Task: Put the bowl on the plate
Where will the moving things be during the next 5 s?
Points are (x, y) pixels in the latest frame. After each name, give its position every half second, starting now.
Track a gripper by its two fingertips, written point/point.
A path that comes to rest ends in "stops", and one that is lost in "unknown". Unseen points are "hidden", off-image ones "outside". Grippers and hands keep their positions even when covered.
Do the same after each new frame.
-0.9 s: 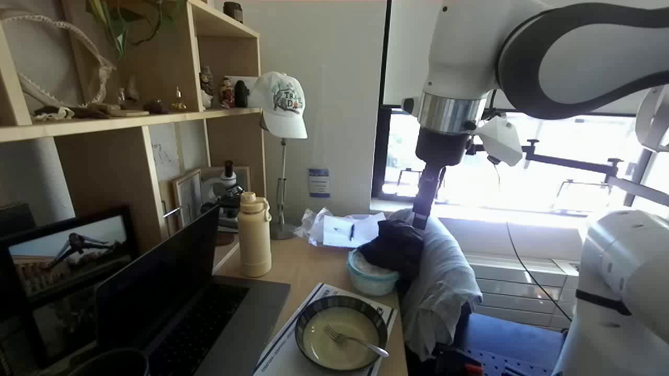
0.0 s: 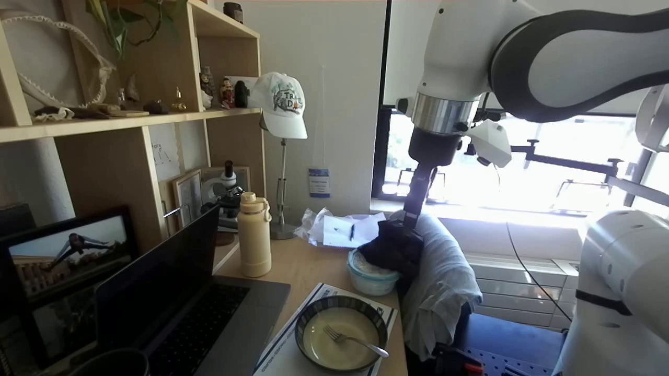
dark-rimmed bowl: (341, 333) (341, 333) (341, 333) (341, 333) (341, 333) (341, 333) (343, 333) (341, 335) (334, 336) (324, 348) (312, 363)
metal fork: (355, 341) (355, 341) (355, 341) (355, 341) (355, 341) (355, 341) (358, 340) (356, 339) (328, 372) hidden hidden
gripper: (416, 201)/(408, 225) (384, 211)/(374, 233) (367, 237)/(355, 257) (358, 260)/(345, 279) (354, 283)/(339, 302) (368, 300)/(354, 320) (373, 315)/(366, 327) (362, 311)/(359, 316) (349, 303)/(347, 307) (337, 304)/(335, 306) (327, 317)/(326, 319)

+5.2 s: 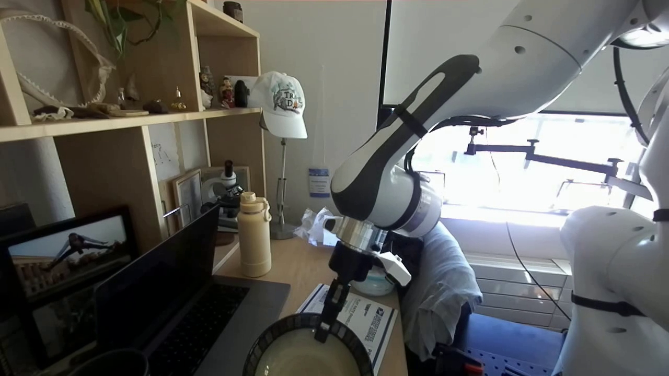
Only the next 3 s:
gripper: (322, 334)/(321, 337) outside outside outside outside (278, 352)/outside (277, 293)/(281, 324)

